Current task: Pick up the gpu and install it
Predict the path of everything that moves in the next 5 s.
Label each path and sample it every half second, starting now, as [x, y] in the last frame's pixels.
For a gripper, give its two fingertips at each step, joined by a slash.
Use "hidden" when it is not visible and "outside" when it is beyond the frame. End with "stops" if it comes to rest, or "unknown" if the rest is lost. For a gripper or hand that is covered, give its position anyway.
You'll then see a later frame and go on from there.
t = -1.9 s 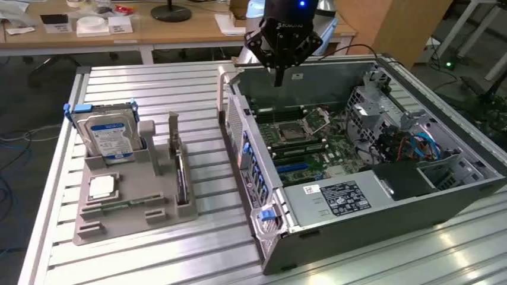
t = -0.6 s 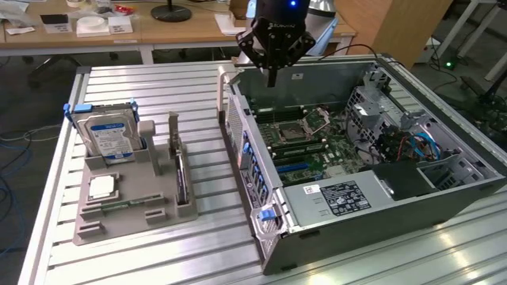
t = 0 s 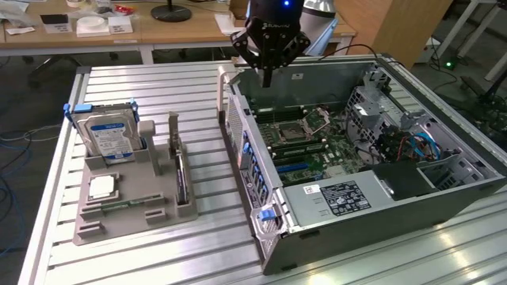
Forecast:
gripper: [263, 84]/[263, 84] [260, 85]/[259, 85] [256, 85]/[256, 85] [252, 85]/[252, 85] [248, 86]/[248, 86] [244, 86]/[244, 86] [240, 86]/[240, 86] [236, 87]/[236, 87] [232, 87]/[232, 87] [228, 87]/[227, 87] [223, 88]/[223, 88]

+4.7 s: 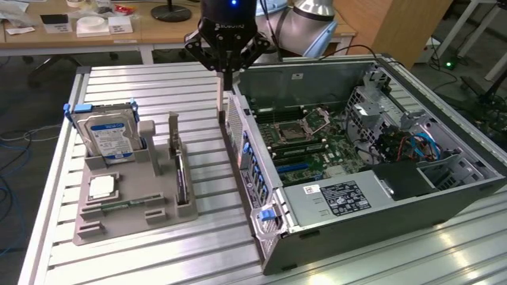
gripper: [226, 87]/[226, 87] [222, 88]/[221, 88] [218, 88]/[217, 88] [214, 89]/[213, 89] [210, 89]/[209, 89] [206, 89]/[205, 89] [202, 90]/[201, 90] [197, 90]/[197, 90] [193, 90]/[192, 90] [188, 91]/[187, 91] [182, 91]/[182, 91]

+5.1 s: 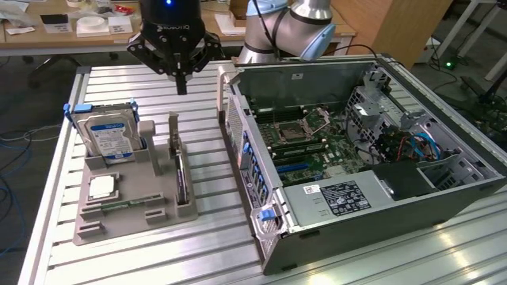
gripper: [181, 91]/[181, 92] [176, 92]/[175, 92] [170, 93]/[169, 93] [164, 94]/[164, 94] [159, 94]/[159, 94] [159, 94]/[158, 94] [159, 94]/[158, 94] [159, 94]/[158, 94] [159, 94]/[158, 94] [161, 94]/[156, 95] [168, 94]/[149, 95]

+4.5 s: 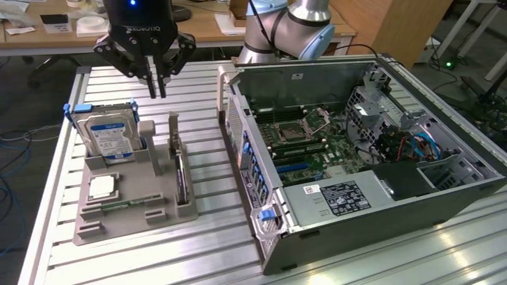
gripper: [161, 94]/[156, 95] [168, 94]/[149, 95] [172, 93]/[144, 95] [172, 97]/[144, 99] [173, 101]/[144, 104] [175, 105]/[147, 108] [177, 110]/[149, 113] [179, 118]/[151, 121] [181, 122]/[153, 126] [182, 126]/[154, 129] [185, 129]/[154, 133]

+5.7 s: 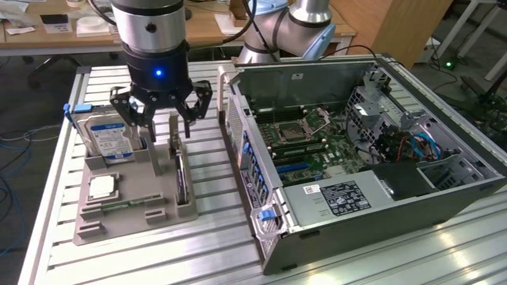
gripper: [186, 134]/[154, 138] [186, 138]/[155, 141] [186, 141]/[156, 144] [188, 143]/[158, 146] [189, 144]/[159, 148] [189, 147]/[160, 150] [189, 149]/[160, 153] [191, 153]/[159, 157] [192, 156]/[160, 160] [192, 159]/[160, 163] [192, 162]/[161, 166]

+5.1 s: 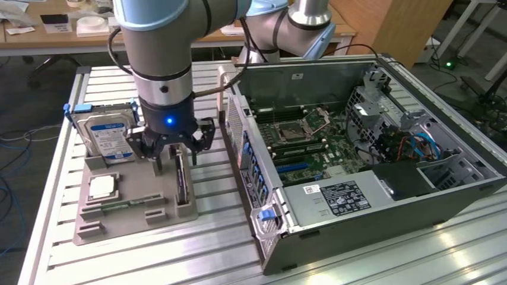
gripper: [192, 163]/[161, 167] [193, 166]/[162, 169] [193, 168]/[163, 172] [193, 170]/[163, 174] [193, 171]/[163, 174] [193, 173]/[163, 176] [193, 173]/[164, 176] [193, 174]/[167, 177] [193, 174]/[168, 177] [191, 174]/[170, 177] [188, 175]/[172, 177]

